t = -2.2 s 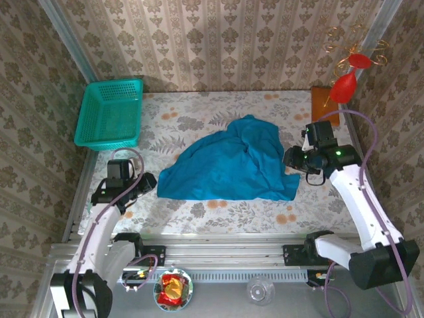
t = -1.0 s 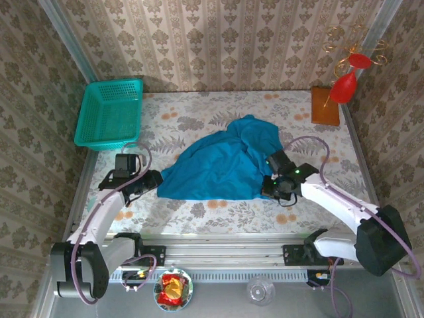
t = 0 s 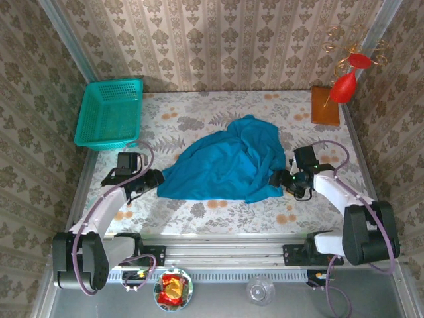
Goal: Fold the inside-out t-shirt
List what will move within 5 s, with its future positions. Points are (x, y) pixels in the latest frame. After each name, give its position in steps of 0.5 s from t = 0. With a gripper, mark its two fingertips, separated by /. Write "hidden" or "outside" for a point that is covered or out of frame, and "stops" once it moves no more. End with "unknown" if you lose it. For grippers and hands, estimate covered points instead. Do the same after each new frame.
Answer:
blue t-shirt: (230, 165) (230, 165) (230, 165) (230, 165) (233, 165) (237, 166) (237, 166) (237, 166) (237, 166) (237, 143) (262, 126)
robot's left gripper: (156, 181)/(162, 178) (157, 180)/(163, 177) (158, 181)/(164, 177) (157, 181)/(164, 178) (162, 185)/(169, 181) (160, 188)/(168, 183) (171, 190)/(178, 187) (175, 203)/(182, 202) (181, 204)/(182, 203) (162, 143)/(163, 143) (141, 104)/(141, 104)
robot's right gripper: (272, 184)/(286, 191) (265, 183)/(278, 189) (265, 181)/(271, 184) (278, 179)/(278, 179) (311, 171)/(312, 171) (324, 169)/(324, 169) (321, 169)/(321, 169) (321, 169)/(321, 169) (321, 169)/(322, 169) (332, 123)/(332, 123) (385, 60)/(386, 60)

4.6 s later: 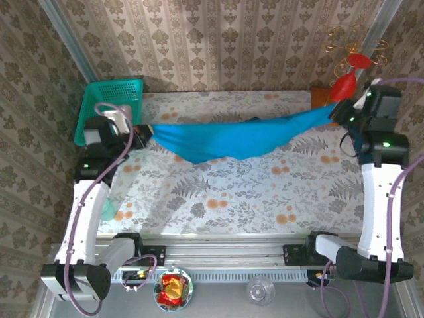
blue t-shirt: (237, 138) (268, 123) (238, 107) (244, 145) (242, 170) stops
robot's left gripper: (152, 129)/(152, 129) (136, 98)/(136, 98) (108, 61)/(108, 61) (158, 142)/(158, 141) (177, 207)/(177, 207) (173, 197)/(180, 194) (181, 175)/(187, 171) (186, 172)/(193, 169) (185, 172)/(192, 169) (190, 171)/(195, 169) (188, 177)/(194, 176)
robot's right gripper: (340, 106)/(341, 107) (378, 63)/(379, 64) (348, 66)/(349, 66) (332, 126)/(332, 126) (323, 172)/(323, 172) (327, 180)/(328, 181) stops

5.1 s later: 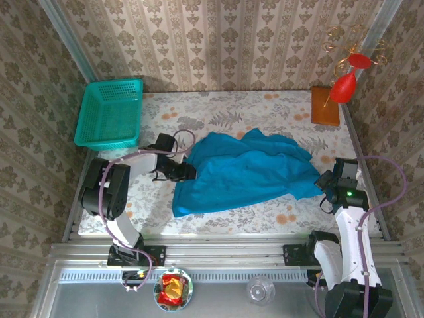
blue t-shirt: (242, 173) (248, 166) (251, 158) (264, 152) (246, 172) stops
robot's left gripper: (190, 178)/(196, 178) (192, 165)/(192, 165) (181, 141)/(181, 141) (175, 134)/(175, 134) (193, 171)/(194, 171) (195, 175)/(199, 175) (197, 183)/(203, 182) (203, 180)/(207, 179) (208, 183)/(211, 183) (208, 187)/(211, 187) (206, 185)/(209, 186)
robot's right gripper: (328, 181)/(329, 182) (333, 172)/(333, 173) (345, 148)/(345, 149) (371, 112)/(372, 112) (320, 168)/(320, 169) (319, 166)/(319, 166) (319, 165)/(319, 166) (319, 165)/(320, 166) (319, 165)/(320, 166) (320, 164)/(320, 164) (321, 161)/(321, 162)

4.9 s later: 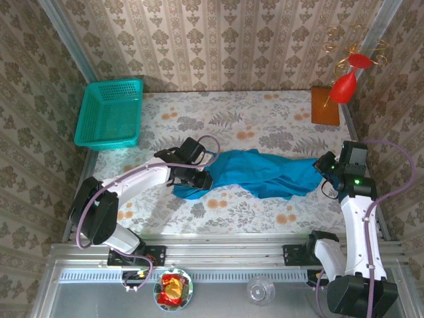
blue t-shirt: (246, 173) (246, 173) (246, 155) (250, 130) (249, 116) (259, 111) (246, 116) (254, 136) (246, 142) (256, 151) (255, 151)
robot's left gripper: (206, 185)/(209, 186) (207, 186)/(208, 186) (170, 126)/(170, 126) (161, 112)/(162, 112) (127, 61)/(127, 61) (119, 48)/(119, 48) (134, 77)/(134, 77) (126, 81)/(126, 81) (158, 76)/(158, 76) (174, 99)/(178, 96) (183, 150)/(191, 148)
robot's right gripper: (321, 161)/(321, 162) (321, 161)/(321, 162) (330, 141)/(330, 142) (410, 75)/(410, 75) (375, 83)/(376, 83) (374, 84)/(375, 85) (403, 85)/(404, 85) (400, 96)/(401, 97) (353, 88)/(353, 88) (306, 129)/(307, 129) (281, 171)/(287, 175)

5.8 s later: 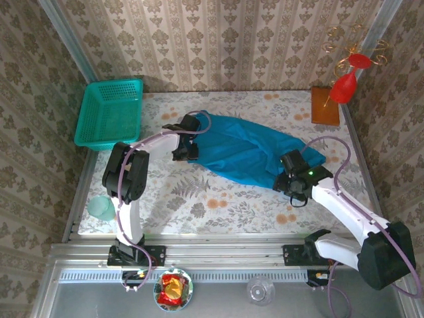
blue t-shirt: (252, 151) (252, 151) (252, 152) (248, 156) (244, 153) (244, 128) (237, 127) (229, 143) (229, 156) stops
robot's left gripper: (186, 158)/(192, 158) (188, 160)/(188, 160) (180, 153)/(180, 153) (160, 135)/(160, 135) (159, 125)/(159, 125) (130, 82)/(130, 82) (116, 52)/(116, 52) (149, 88)/(154, 86) (155, 147)/(163, 144) (163, 194)/(173, 189) (174, 185)/(177, 182)
robot's right gripper: (279, 186)/(293, 192) (282, 191)/(296, 200) (297, 188)/(298, 188) (320, 157)/(320, 158) (323, 153)/(324, 153) (376, 105)/(376, 105) (358, 83)/(358, 83) (308, 95)/(315, 101) (287, 139)/(296, 144) (272, 182)/(284, 187) (265, 188)/(278, 194)

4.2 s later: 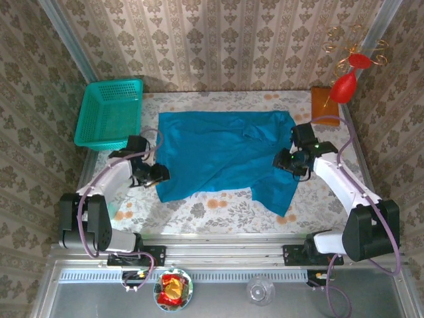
blue t-shirt: (229, 156) (229, 156) (229, 156) (229, 155) (230, 154) (231, 152) (232, 150) (232, 150) (232, 150) (235, 151) (242, 153)
robot's left gripper: (158, 182)/(167, 178) (168, 195)/(177, 189) (170, 165)/(170, 165) (163, 167)/(170, 163) (171, 180)/(172, 180) (156, 138)/(156, 137) (153, 141)/(160, 137) (149, 164)/(158, 159) (149, 168)/(158, 163) (154, 170)/(162, 166) (161, 168)/(169, 164)
robot's right gripper: (277, 164)/(287, 168) (268, 185)/(281, 191) (265, 188)/(277, 194) (266, 186)/(279, 194) (268, 187)/(281, 194) (273, 187)/(286, 195) (279, 186)/(292, 195) (285, 186)/(296, 193) (280, 206)/(287, 211) (297, 193)/(297, 193) (319, 184)/(319, 185)

